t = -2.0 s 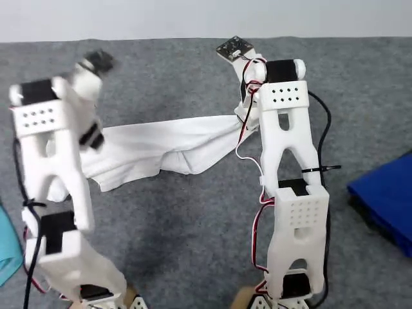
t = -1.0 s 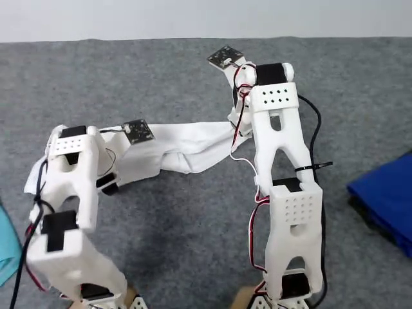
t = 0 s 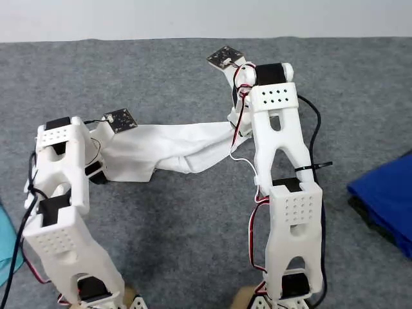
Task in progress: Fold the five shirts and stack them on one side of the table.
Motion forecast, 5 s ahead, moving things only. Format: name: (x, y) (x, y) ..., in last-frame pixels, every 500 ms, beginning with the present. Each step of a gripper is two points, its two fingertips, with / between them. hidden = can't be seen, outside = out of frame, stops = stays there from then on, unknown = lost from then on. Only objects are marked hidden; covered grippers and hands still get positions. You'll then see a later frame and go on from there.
white T-shirt with cartoon print: (134, 151) (135, 149) (136, 149) (136, 151) (136, 153) (136, 152) (135, 152) (135, 151) (136, 150) (140, 147) (144, 133)
left gripper: (96, 166)/(93, 160) (93, 153)/(90, 148) (96, 149)/(94, 144) (97, 157)/(94, 146) (97, 169)/(93, 149) (94, 180)/(89, 155) (96, 180)/(90, 160) (96, 171)/(92, 162) (91, 158)/(89, 153) (88, 141)/(86, 136) (73, 104)/(70, 99)
right gripper: (241, 131)/(245, 127) (241, 131)/(245, 127) (241, 131)/(245, 127) (241, 131)/(245, 127) (241, 131)/(245, 127) (241, 131)/(245, 127) (241, 131)/(245, 127) (241, 131)/(245, 127) (241, 131)/(245, 127) (243, 127)/(248, 123) (257, 103)/(261, 99)

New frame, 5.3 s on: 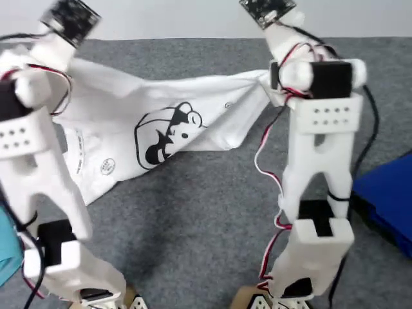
white T-shirt with cartoon print: (145, 119) (166, 102) (161, 132) (190, 188) (181, 190) (172, 171) (184, 163) (187, 155) (188, 157) (187, 169) (189, 182)
left gripper: (58, 73)/(55, 68) (23, 50)/(19, 44) outside outside outside outside (89, 70)/(85, 66) (112, 62)/(107, 59) (116, 76)/(112, 72) (117, 102)/(114, 97) (126, 165)/(123, 159)
right gripper: (268, 81)/(272, 77) (305, 65)/(313, 61) (335, 77)/(344, 73) (392, 131)/(404, 127) (376, 142)/(388, 138) (315, 117)/(323, 113) (293, 104)/(298, 100) (288, 77)/(293, 74) (285, 81)/(290, 78) (284, 103)/(288, 99) (283, 128)/(288, 125)

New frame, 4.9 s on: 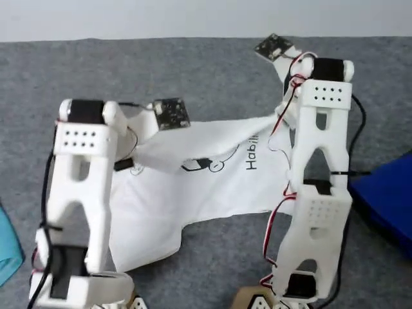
white T-shirt with cartoon print: (189, 181) (189, 189) (188, 192) stops
left gripper: (127, 158)/(124, 152) (122, 194)/(120, 189) (121, 215)/(120, 209) (123, 225)/(121, 220) (126, 234)/(123, 228) (126, 234)/(123, 228) (126, 234)/(123, 228) (126, 234)/(123, 228) (125, 239)/(122, 227) (123, 238)/(118, 219) (118, 215)/(109, 201)
right gripper: (283, 120)/(287, 116) (285, 163)/(290, 159) (288, 186)/(292, 182) (288, 196)/(293, 192) (290, 199)/(295, 194) (285, 194)/(295, 189) (281, 189)/(294, 183) (279, 182)/(294, 175) (279, 166)/(293, 158) (279, 148)/(293, 142) (281, 142)/(295, 135)

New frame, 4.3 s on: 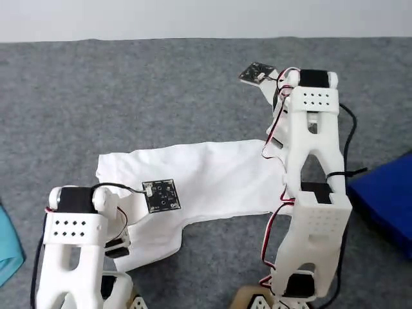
white T-shirt with cartoon print: (187, 194) (187, 194) (187, 194) (187, 194) (187, 194) (185, 192) (181, 188) (180, 185) (179, 182) stops
left gripper: (125, 247)/(122, 226) (120, 224)/(113, 208) (115, 202)/(103, 191) (115, 188)/(103, 179) (118, 180)/(108, 173) (112, 169)/(104, 162) (110, 160)/(103, 154) (97, 149)/(90, 143) (81, 138)/(75, 132) (66, 128)/(59, 121) outside
right gripper: (278, 151)/(293, 144) (280, 144)/(294, 138) (282, 137)/(296, 131) (284, 142)/(298, 135) (287, 155)/(302, 148) (288, 158)/(303, 151) (288, 158)/(303, 151) (274, 163)/(288, 154) (258, 169)/(269, 159) (241, 175)/(251, 164) (192, 200)/(197, 185)

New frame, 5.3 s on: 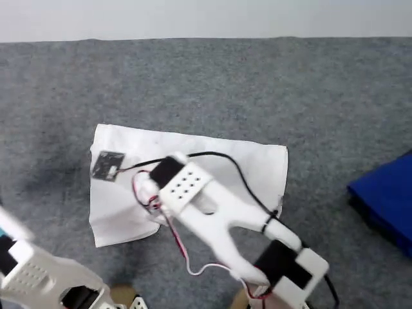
right gripper: (158, 217)/(159, 200) (138, 218)/(137, 200) (136, 221)/(134, 204) (137, 224)/(134, 212) (138, 227)/(136, 220) (128, 231)/(126, 221) (120, 234)/(118, 223) (119, 235)/(117, 226) (118, 236)/(117, 229) (120, 230)/(119, 224) (134, 198)/(134, 192)

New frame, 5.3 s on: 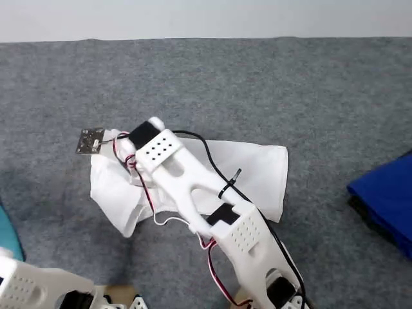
left gripper: outside outside outside outside outside outside outside outside (8, 187)/(3, 171) (60, 178)/(55, 160) (95, 171)/(90, 152)
right gripper: (144, 182)/(145, 176) (153, 176)/(154, 171) (154, 164)/(155, 158) (144, 173)/(144, 167) (129, 209)/(129, 203) (131, 214)/(130, 208) (134, 214)/(133, 208) (142, 193)/(142, 187) (150, 172)/(151, 167) (155, 163)/(157, 155) (159, 156)/(164, 144)

